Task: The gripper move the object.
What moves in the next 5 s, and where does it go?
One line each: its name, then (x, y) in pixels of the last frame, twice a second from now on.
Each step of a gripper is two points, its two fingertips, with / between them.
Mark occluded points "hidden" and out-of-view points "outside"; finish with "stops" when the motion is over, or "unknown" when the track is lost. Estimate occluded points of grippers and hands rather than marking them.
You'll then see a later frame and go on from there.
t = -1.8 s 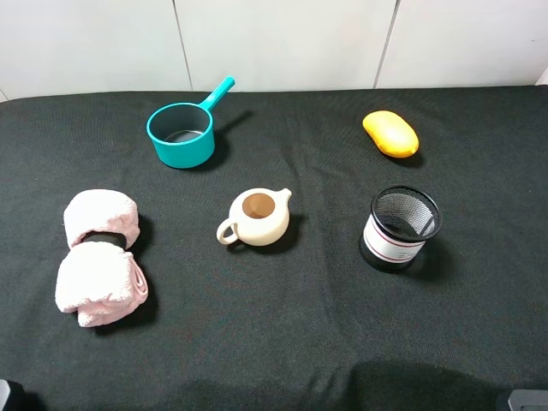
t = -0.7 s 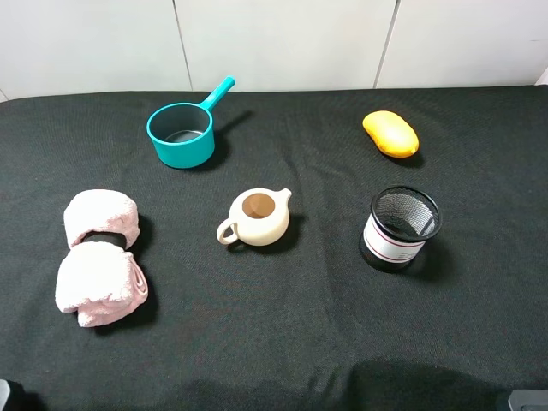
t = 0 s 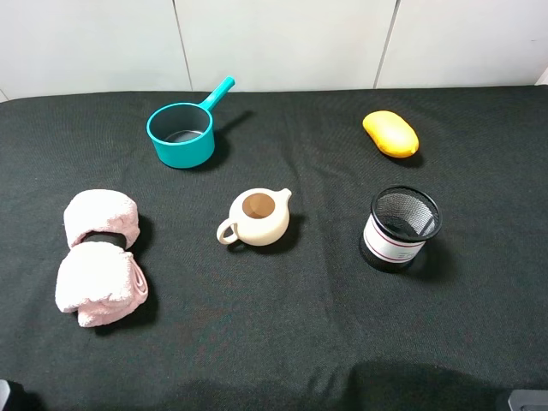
black robot gripper: outside outside (0, 249)/(9, 233) (0, 245)/(35, 229) (0, 242)/(51, 226) (4, 241)/(66, 225) (23, 243)/(88, 227) (46, 252)/(114, 240) (58, 253)/(123, 246) (60, 253)/(123, 246) (62, 255)/(124, 247)

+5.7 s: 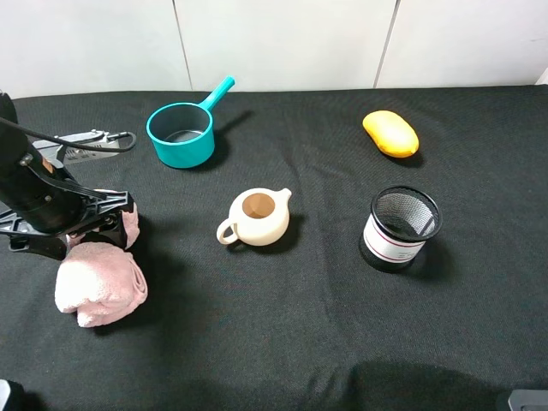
rolled pink towel with black band: (101, 258) (101, 258) (100, 259) (100, 259) (100, 259) (98, 259) (95, 256) (97, 220) (102, 162) (122, 114) (171, 85)
black robot gripper: (64, 259)/(124, 248) (64, 259)/(124, 248) (63, 260)/(123, 250) (65, 261)/(125, 251) (68, 265)/(128, 255) (76, 263)/(124, 255) (79, 258)/(121, 252) (81, 221)/(126, 219) (87, 162)/(135, 165) (107, 111)/(157, 117) (156, 79)/(203, 88)

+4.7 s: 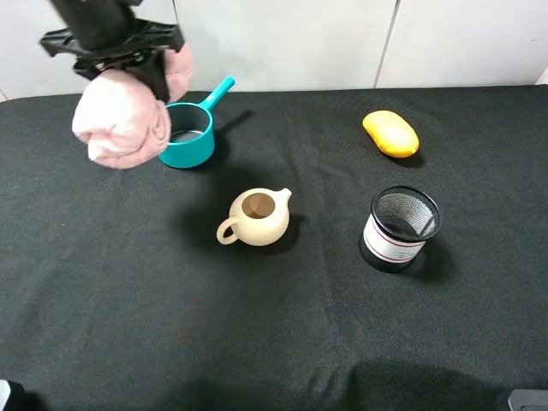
rolled pink towel with black band: (132, 99) (192, 78) (231, 91) (270, 103) (295, 114) (303, 123) (309, 128) (310, 129) (311, 128) (313, 131) (315, 133)
black robot gripper: (116, 94)/(167, 102) (177, 72)/(222, 82) (218, 84)/(258, 92) (259, 97)/(294, 103) (286, 109)/(318, 115) (293, 120)/(324, 126) (298, 127)/(328, 132) (299, 129)/(329, 134) (301, 128)/(330, 133) (301, 127)/(333, 133) (301, 127)/(335, 133)

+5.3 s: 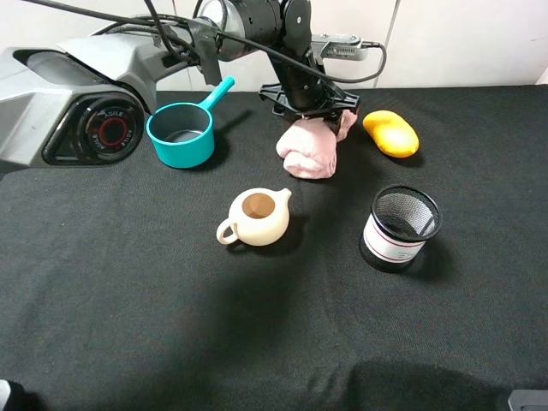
black robot gripper: (301, 127)/(337, 134) (291, 128)/(344, 136) (289, 131)/(342, 140) (280, 124)/(338, 135) (272, 110)/(334, 122) (271, 89)/(334, 101) (218, 73)/(281, 83) (100, 83)/(172, 94) (11, 103)/(97, 118) outside outside

